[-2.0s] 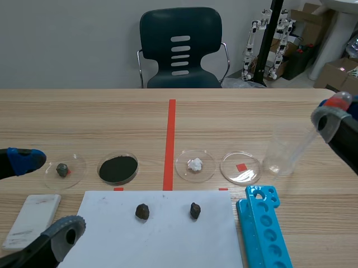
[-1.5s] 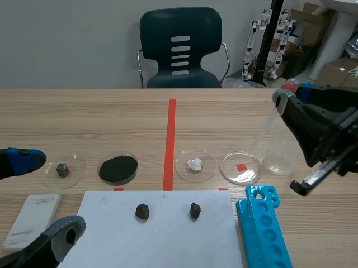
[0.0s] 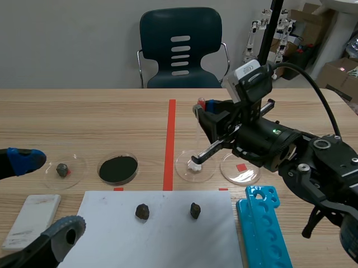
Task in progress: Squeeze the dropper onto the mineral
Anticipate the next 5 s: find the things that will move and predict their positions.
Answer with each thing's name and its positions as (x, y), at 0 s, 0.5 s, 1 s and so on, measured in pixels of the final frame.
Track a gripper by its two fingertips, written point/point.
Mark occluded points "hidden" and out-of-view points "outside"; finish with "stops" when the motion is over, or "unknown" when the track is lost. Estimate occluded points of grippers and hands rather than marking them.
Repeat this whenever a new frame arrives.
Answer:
robot's right gripper: (197, 109)/(201, 108) (197, 109)/(200, 107) (200, 116)/(204, 114) stops

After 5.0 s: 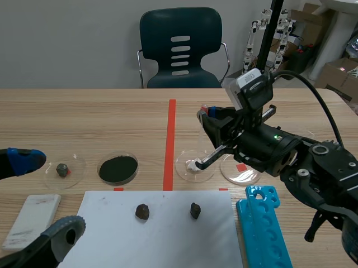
clear plastic dropper with red band: (201, 129) (201, 129) (201, 129) (201, 129) (201, 129) (203, 118) (234, 143) (266, 180) (273, 192) stops
robot's right gripper: (202, 115)/(203, 114) (202, 115)/(203, 114) (202, 115)/(203, 114) (202, 115)/(203, 114) (202, 115)/(203, 114) (203, 102)/(204, 101) (221, 123)/(222, 122) (275, 166)/(276, 165) (283, 178)/(284, 176) stops

